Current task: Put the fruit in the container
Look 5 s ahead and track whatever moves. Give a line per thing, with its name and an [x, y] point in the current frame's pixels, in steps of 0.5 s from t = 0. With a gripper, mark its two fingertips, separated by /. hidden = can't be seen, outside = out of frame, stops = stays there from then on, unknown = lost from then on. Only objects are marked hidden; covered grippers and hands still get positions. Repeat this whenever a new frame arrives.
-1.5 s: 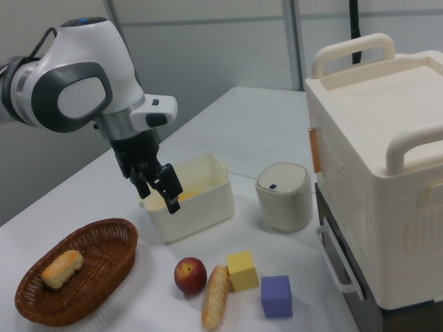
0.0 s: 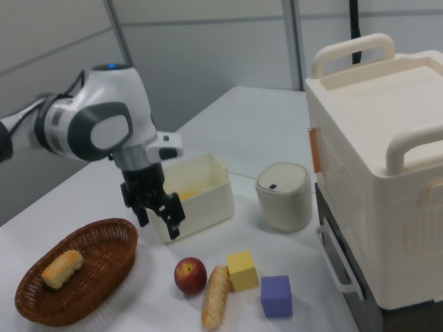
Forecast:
red apple: [190, 276] [190, 276] [190, 276] [190, 276] [191, 261] [191, 245] [181, 210] [172, 174] hidden hidden hidden
gripper: [175, 236]/[147, 225] [190, 261]/[163, 249] [199, 275]/[172, 264] [202, 281]/[175, 269] [202, 282]/[179, 273] [201, 253]/[178, 245] [191, 205]/[169, 198] [178, 175]/[156, 170] [184, 182]/[161, 179] [185, 180]/[159, 176] [196, 194]/[170, 188]

